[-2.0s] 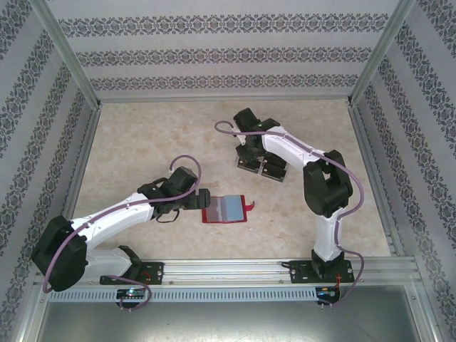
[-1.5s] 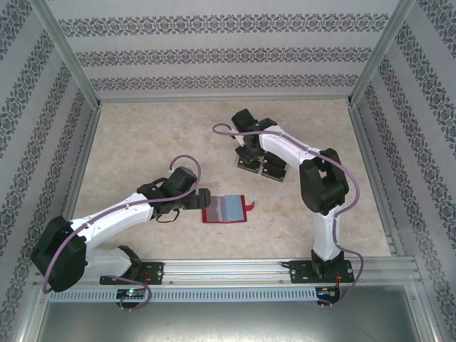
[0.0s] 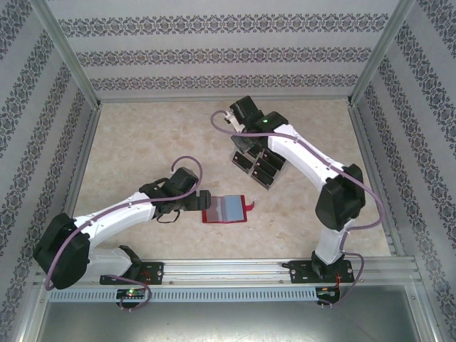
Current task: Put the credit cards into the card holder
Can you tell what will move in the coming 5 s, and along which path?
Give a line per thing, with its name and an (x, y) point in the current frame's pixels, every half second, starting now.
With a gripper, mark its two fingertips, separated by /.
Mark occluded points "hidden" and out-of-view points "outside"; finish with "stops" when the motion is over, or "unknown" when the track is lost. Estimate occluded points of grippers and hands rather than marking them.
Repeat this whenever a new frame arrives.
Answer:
black credit card: (242, 145) (236, 168) (231, 192) (229, 200) (227, 204) (226, 206) (227, 207) (227, 209) stops
robot's left gripper: (181, 201)/(206, 200) (189, 202)/(214, 206) (185, 207)/(210, 214) (180, 210)/(205, 216) stops
robot's right gripper: (245, 138)/(245, 138) (252, 185)/(252, 185) (236, 197)/(236, 197) (230, 200)/(230, 200) (232, 206)/(232, 206) (228, 207)/(229, 207) (232, 209)/(233, 209) (232, 211)/(232, 211) stops

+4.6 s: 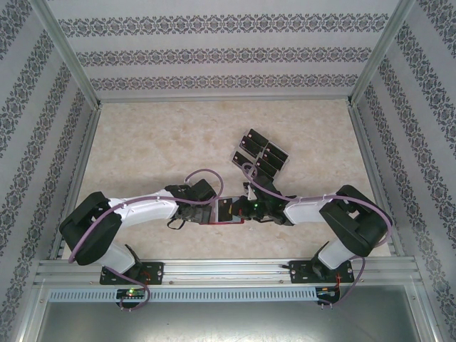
robot's left gripper: (178, 210)/(202, 215) (178, 210)/(202, 215) (178, 210)/(202, 215) (178, 211)/(203, 215) (178, 211)/(203, 215) (178, 211)/(203, 215) (178, 211)/(203, 215) (178, 211)/(203, 215) (175, 211)/(200, 216) (190, 198)/(215, 203) (200, 199)/(224, 204)
robot's right gripper: (231, 212)/(231, 212) (229, 212)/(229, 212) (228, 212)/(228, 212) (228, 212)/(228, 212) (229, 210)/(229, 210) (228, 211)/(228, 211) (225, 211)/(225, 211) (222, 208)/(231, 212) (234, 213)/(235, 213) stops

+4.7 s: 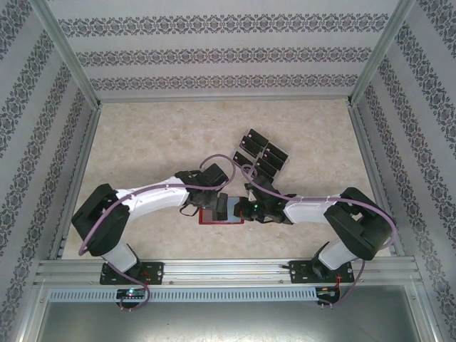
black credit card: (219, 210) (219, 210) (219, 210) (213, 212) stops
robot's left gripper: (195, 199)/(220, 204) (202, 200)/(226, 204) (203, 201)/(227, 205) (196, 203)/(220, 208) (191, 204)/(216, 209) (190, 198)/(215, 202) (181, 212)/(205, 216) stops
robot's right gripper: (235, 213)/(235, 213) (235, 213)/(235, 213) (235, 213)/(235, 213) (235, 212)/(235, 213) (235, 212)/(235, 212) (236, 210)/(236, 210) (233, 196)/(242, 196) (230, 199)/(239, 199) (229, 199)/(239, 198) (227, 200)/(237, 199) (223, 202)/(232, 201)

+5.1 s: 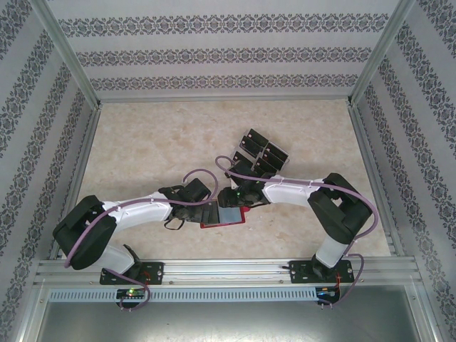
black credit card: (212, 213) (209, 214) (208, 216) (207, 219) stops
robot's left gripper: (181, 211)/(206, 215) (181, 211)/(206, 215) (178, 205)/(203, 208) (175, 203)/(200, 205) (163, 203)/(190, 205) (163, 202)/(189, 203) (171, 210)/(197, 211) (173, 213)/(198, 214) (178, 204)/(203, 207) (169, 210)/(194, 211) (168, 211)/(193, 211)
robot's right gripper: (221, 202)/(230, 202) (216, 203)/(225, 203) (214, 202)/(223, 203) (208, 205)/(216, 206) (193, 211)/(204, 211) (195, 208)/(208, 208) (215, 206)/(224, 206) (229, 187)/(239, 189) (253, 171)/(263, 174) (245, 181)/(256, 183) (236, 202)/(244, 201)

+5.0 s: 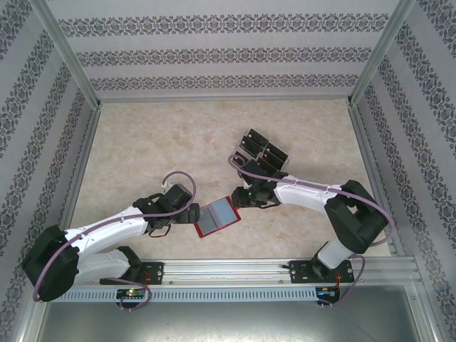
red card holder: (217, 217) (221, 211) (225, 206) stops
black credit card: (207, 222) (211, 215) (215, 208) stops
black credit card: hidden hidden hidden (263, 177) (263, 177) (263, 177) (263, 177) (262, 178) (261, 178) (260, 177) (257, 164)
robot's left gripper: (168, 211)/(193, 211) (168, 211)/(194, 211) (170, 211)/(195, 211) (173, 206)/(198, 207) (180, 199)/(205, 201) stops
robot's right gripper: (236, 202)/(244, 201) (243, 198)/(244, 198) (258, 201)/(258, 201) (249, 175)/(262, 179) (255, 155)/(267, 153) (260, 163)/(269, 160) (262, 165)/(270, 163) (264, 165)/(268, 164) (265, 166)/(266, 165) (263, 166)/(264, 166) (261, 162)/(261, 162)

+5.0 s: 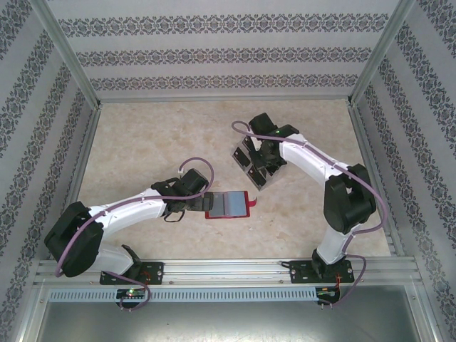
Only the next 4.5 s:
black credit card: (258, 163) (251, 176) (243, 189) (236, 198) (232, 199) (230, 201) stops
robot's right gripper: (261, 162)/(261, 162) (256, 156)/(256, 156) (250, 190)/(250, 190) (241, 196)/(241, 196) (237, 198)/(237, 198) (235, 199)/(235, 199) (233, 200)/(233, 200) (235, 203)/(235, 203) stops

